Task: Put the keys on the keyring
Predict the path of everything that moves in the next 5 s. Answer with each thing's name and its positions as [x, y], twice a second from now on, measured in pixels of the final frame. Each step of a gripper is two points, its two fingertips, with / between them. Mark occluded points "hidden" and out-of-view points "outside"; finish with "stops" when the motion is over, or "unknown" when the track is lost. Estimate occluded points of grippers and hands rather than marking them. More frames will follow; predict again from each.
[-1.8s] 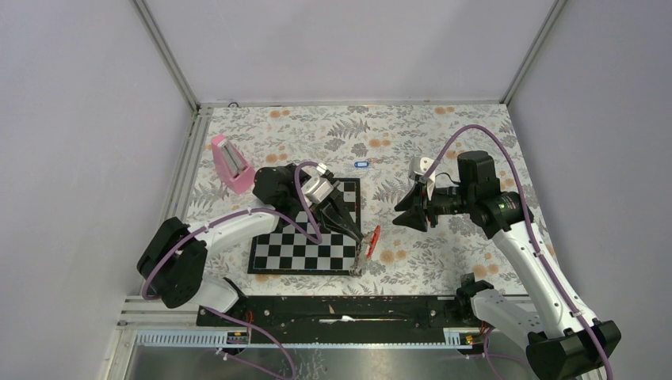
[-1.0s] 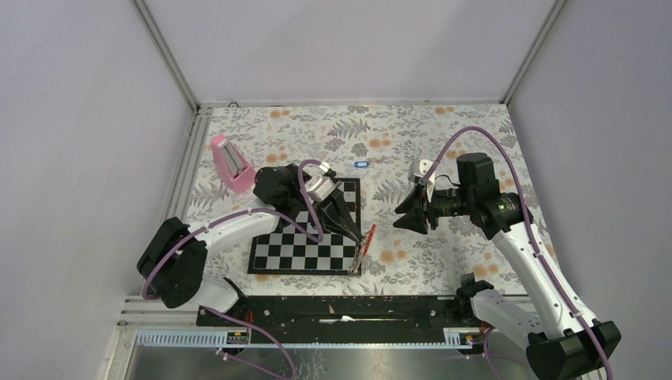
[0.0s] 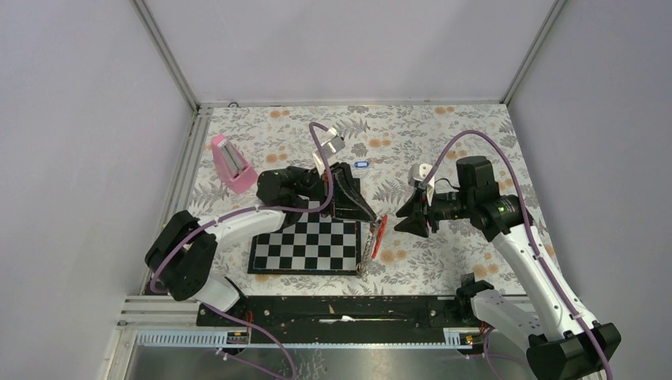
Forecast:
metal keyring with red tag: [374, 241] [376, 224] [372, 221] [375, 214] [374, 211] [376, 203] [374, 205] [373, 207] [380, 196] [379, 195] [375, 202]
robot's left gripper: [376, 218]/[376, 218] [377, 202]/[377, 202] [376, 196]/[376, 196] [376, 193]/[376, 193] [379, 188]/[379, 188] [377, 183]/[377, 183] [378, 181]/[378, 181] [379, 180]/[379, 180] [378, 180]/[378, 180] [378, 173]/[380, 177] [367, 175]/[369, 192]
robot's right gripper: [394, 227]/[396, 215] [395, 229]/[396, 217] [395, 229]/[397, 217] [395, 229]/[397, 217] [395, 229]/[397, 217] [388, 207]/[390, 194] [380, 201]/[382, 192] [379, 198]/[380, 195] [380, 196]/[380, 196] stops

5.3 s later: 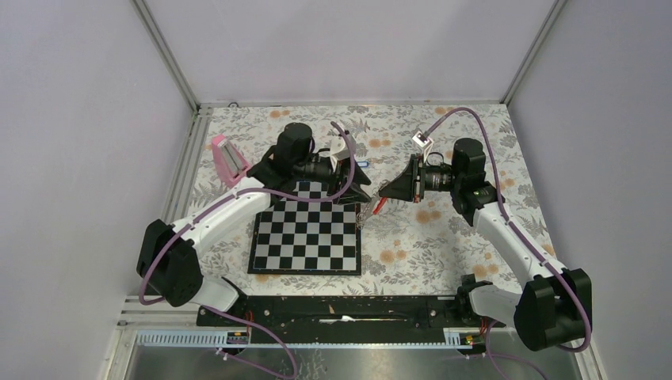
metal keyring with red tag: [373, 207] [371, 208] [372, 208] [372, 208] [376, 206] [380, 205] [371, 212] [367, 226] [372, 228] stops
robot's left gripper: [371, 183]/[371, 198] [376, 185]/[376, 194] [376, 189]/[377, 194] [377, 193]/[377, 193] [376, 190]/[376, 190] [373, 188]/[373, 188] [370, 201]/[370, 201] [366, 212]/[366, 212] [370, 213]/[370, 213] [372, 208]/[372, 208] [374, 206]/[374, 206]
robot's right gripper: [379, 192]/[379, 192] [380, 192]/[380, 192] [380, 192]/[380, 192] [380, 192]/[380, 192] [385, 196]/[386, 192] [392, 198]/[394, 190] [392, 199]/[394, 190] [385, 206]/[387, 197] [379, 214]/[379, 205] stops

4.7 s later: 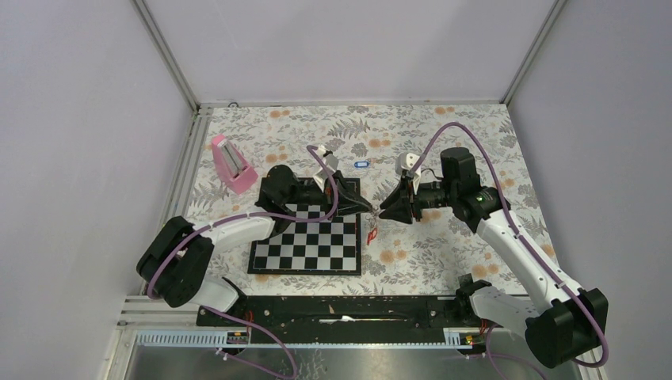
metal keyring with red tag: [373, 228] [377, 227] [378, 225] [375, 222] [378, 223] [380, 224] [378, 223] [379, 223] [383, 228] stops
robot's left gripper: [373, 208]/[373, 208] [374, 206]/[374, 206] [375, 207]/[375, 207] [377, 204]/[377, 204] [378, 203]/[378, 203] [378, 204]/[378, 204] [379, 203]/[379, 203] [378, 199]/[377, 205] [380, 194]/[378, 206] [383, 206]/[381, 213] [383, 208]/[382, 212]

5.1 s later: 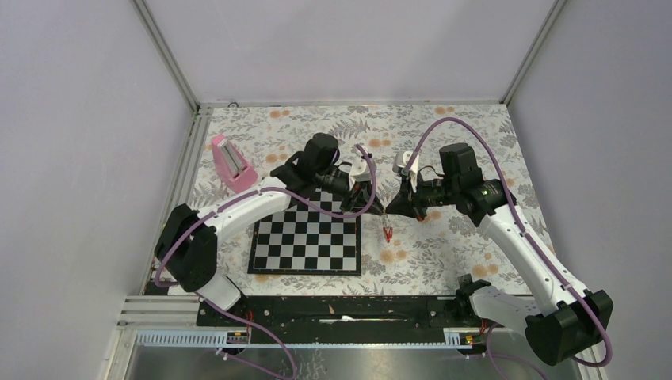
metal keyring with red tag: [387, 229] [385, 229] [383, 229] [370, 235] [366, 253] [361, 261] [357, 278] [354, 294] [358, 281] [367, 248] [373, 246]
robot's left gripper: [384, 209]/[383, 212] [384, 209]/[384, 211] [384, 211]/[384, 211] [373, 217]/[373, 217] [370, 233]/[370, 233] [362, 251]/[362, 251] [361, 259]/[361, 259] [356, 278]/[356, 278] [356, 273]/[356, 273] [369, 235]/[369, 235] [376, 224]/[376, 224]
robot's right gripper: [386, 210]/[386, 210] [386, 210]/[386, 210] [385, 211]/[385, 211] [388, 217]/[390, 205] [390, 218]/[393, 205] [391, 222]/[393, 210] [391, 222]/[393, 209] [390, 223]/[393, 209] [390, 223]/[392, 210] [387, 217]/[389, 202] [384, 219]/[385, 204]

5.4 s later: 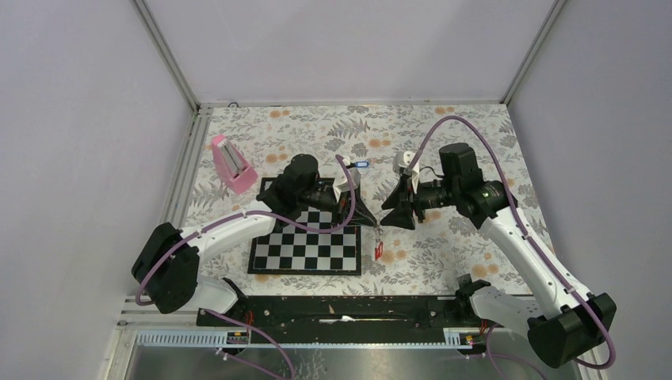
metal keyring with red tag: [378, 244] [376, 240] [376, 238] [379, 237] [379, 227] [380, 221] [385, 233] [389, 235] [395, 232] [400, 233] [398, 236]
robot's left gripper: [377, 223]/[377, 223] [377, 223]/[377, 223] [378, 221]/[378, 221] [376, 216]/[376, 221] [373, 208]/[371, 224] [373, 200]/[373, 215] [370, 208]/[368, 222] [367, 195]/[369, 209] [358, 163]/[367, 169] [363, 156]/[372, 158] [363, 158]/[370, 159]
robot's right gripper: [380, 222]/[381, 207] [378, 225]/[379, 213] [378, 221]/[378, 218] [379, 219]/[379, 219] [385, 211]/[385, 211] [390, 208]/[390, 208] [390, 228]/[390, 228] [390, 224]/[390, 224] [400, 216]/[400, 216] stops

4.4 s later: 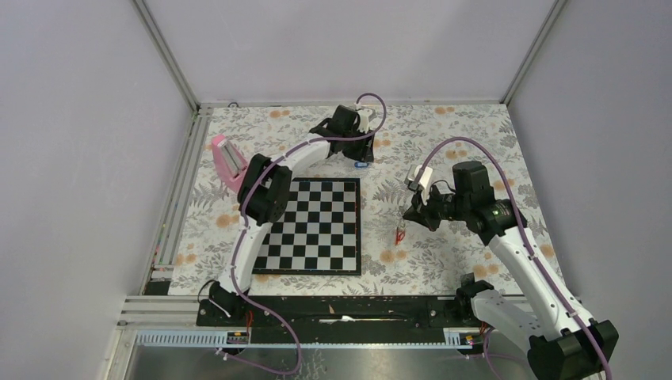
metal keyring with red tag: [400, 232] [398, 236] [400, 236] [400, 237] [400, 237] [401, 236] [398, 234] [395, 230] [387, 236] [379, 242] [375, 245]
key with blue tag: [363, 164] [363, 164] [363, 164] [363, 164] [364, 165] [367, 172] [365, 182] [361, 192] [365, 212] [369, 226] [369, 228]
robot's left gripper: [363, 157]/[372, 159] [363, 157]/[370, 159] [365, 159]/[369, 160] [366, 160]/[368, 160] [369, 160]/[369, 160] [372, 162]/[372, 162] [367, 176]/[367, 176] [361, 180]/[361, 180] [366, 199]/[366, 199] [369, 220]/[369, 220] [372, 223]/[372, 223]
robot's right gripper: [404, 215]/[404, 215] [403, 217]/[403, 217] [404, 218]/[404, 218] [404, 220]/[404, 220] [404, 220]/[404, 220] [405, 219]/[405, 219] [403, 218]/[403, 218] [399, 211]/[399, 211] [386, 218]/[386, 218] [381, 228]/[381, 228] [375, 232]/[375, 232]

